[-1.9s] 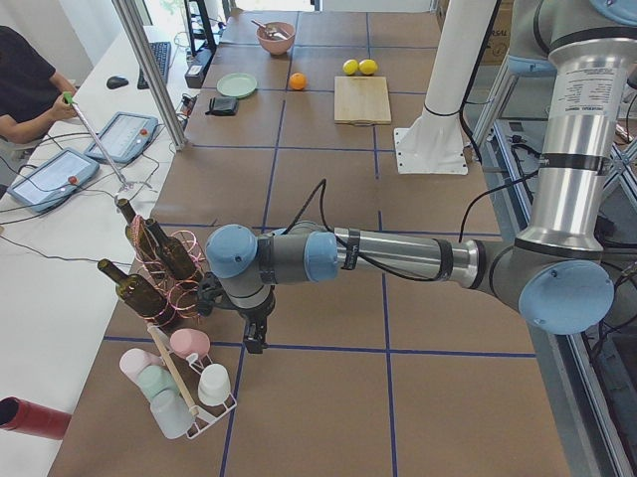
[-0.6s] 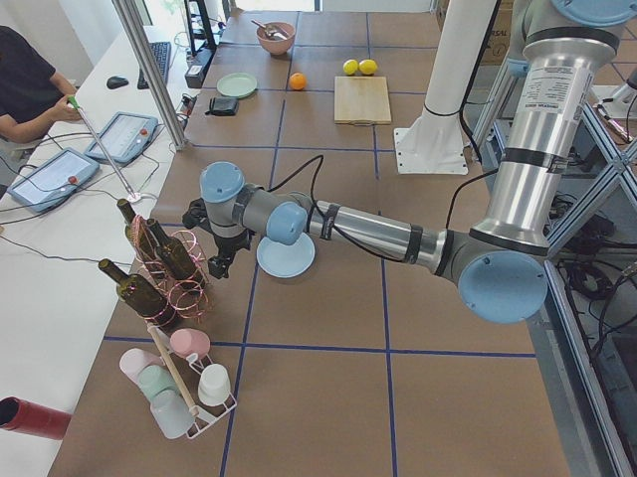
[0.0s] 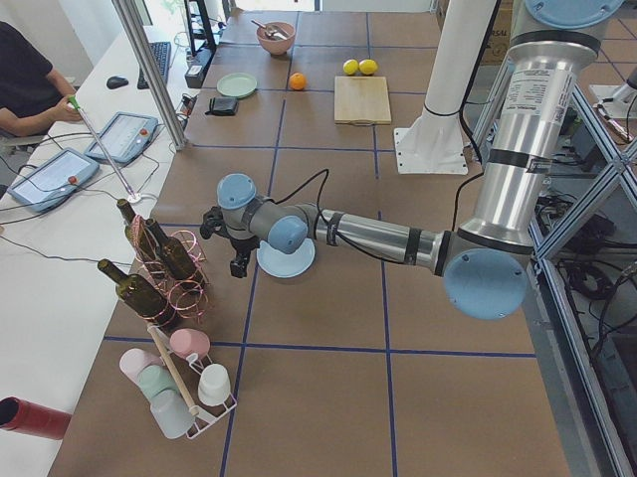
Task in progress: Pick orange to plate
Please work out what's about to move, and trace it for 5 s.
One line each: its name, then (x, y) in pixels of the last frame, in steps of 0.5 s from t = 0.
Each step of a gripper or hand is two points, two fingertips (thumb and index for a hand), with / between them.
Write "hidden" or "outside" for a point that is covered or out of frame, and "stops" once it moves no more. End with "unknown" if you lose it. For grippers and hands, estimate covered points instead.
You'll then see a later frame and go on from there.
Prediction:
light blue plate: (286, 253) (286, 253) (286, 253) (286, 253) (286, 253) (286, 253) (286, 250) (286, 238) (287, 227) (278, 199) (276, 172)
person's hand: (74, 98)/(81, 109) outside outside outside outside outside (44, 130)/(40, 139) outside outside outside outside
robot's left gripper: (247, 276)/(258, 251) (263, 283)/(269, 258) (271, 285)/(276, 261) (274, 287)/(279, 263) (276, 290)/(280, 268) (277, 286)/(279, 270) (277, 275)/(278, 273) (281, 268)/(282, 267) (286, 254)/(286, 253) (272, 216)/(272, 216) (290, 170)/(290, 170)
robot's right gripper: (293, 4)/outside (291, 7)/(292, 1) (291, 8)/(292, 2) (291, 9)/(293, 3) (291, 9)/(292, 3) (291, 9)/(292, 3) (291, 9)/(292, 3) (291, 9)/(292, 3) (291, 9)/(292, 3) (291, 11)/(293, 6) (292, 32)/(295, 26)

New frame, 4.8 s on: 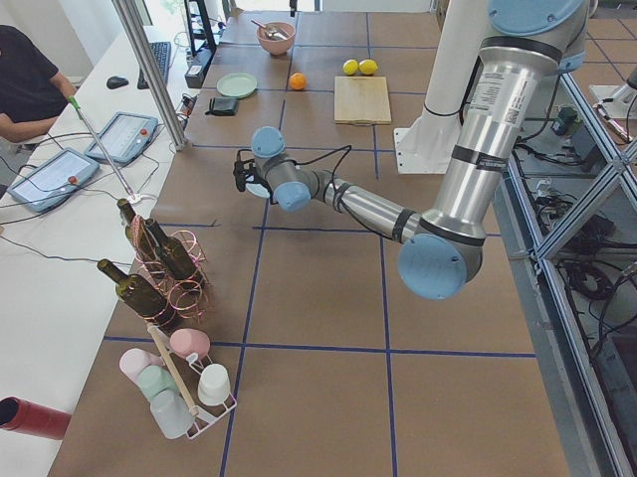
orange: (298, 81) (298, 81) (298, 81) (298, 81) (298, 81) (298, 81) (298, 81) (298, 81) (296, 81) (288, 80) (288, 95)
light blue plate: (271, 180) (283, 162) (295, 145) stops
robot's left gripper: (278, 189)/(277, 188) (300, 157)/(300, 157) (302, 153)/(302, 153) (301, 158)/(300, 153) (293, 162)/(288, 142) (290, 165)/(285, 143) (289, 165)/(285, 144) (289, 165)/(285, 144) (289, 164)/(285, 143) (286, 165)/(285, 142) (271, 191)/(276, 167)
robot's right gripper: (292, 21)/(294, 15) (292, 44)/(296, 39) (293, 55)/(297, 49) (294, 61)/(297, 54) (297, 73)/(299, 64) (294, 80)/(295, 70) (295, 85)/(295, 74) (297, 88)/(297, 77) (296, 88)/(296, 78) (286, 87)/(286, 78) (285, 99)/(287, 91)

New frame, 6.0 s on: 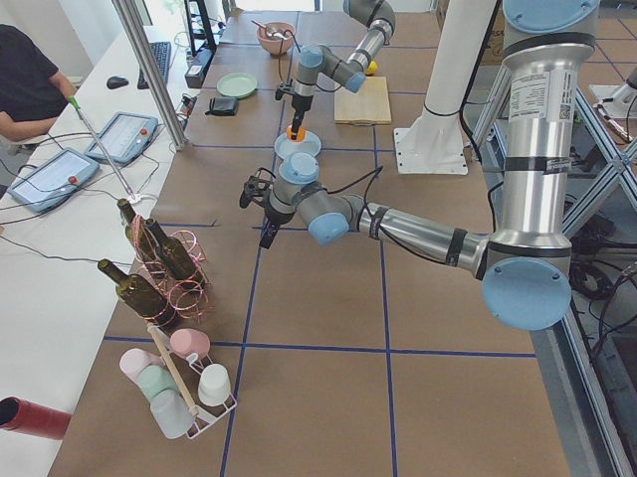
robot's left gripper: (263, 246)/(273, 221) (262, 252)/(272, 227) (253, 272)/(266, 247) (246, 306)/(264, 278) (271, 332)/(285, 299) (279, 341)/(291, 306) stops
robot's right gripper: (293, 143)/(297, 134) (293, 145)/(297, 134) (288, 115)/(291, 102) (289, 61)/(288, 50) (291, 26)/(288, 17) (297, 10)/(294, 3) (303, 8)/(301, 1) (307, 11)/(306, 4) (307, 12)/(307, 5) (305, 9)/(306, 2) (304, 6)/(305, 0)

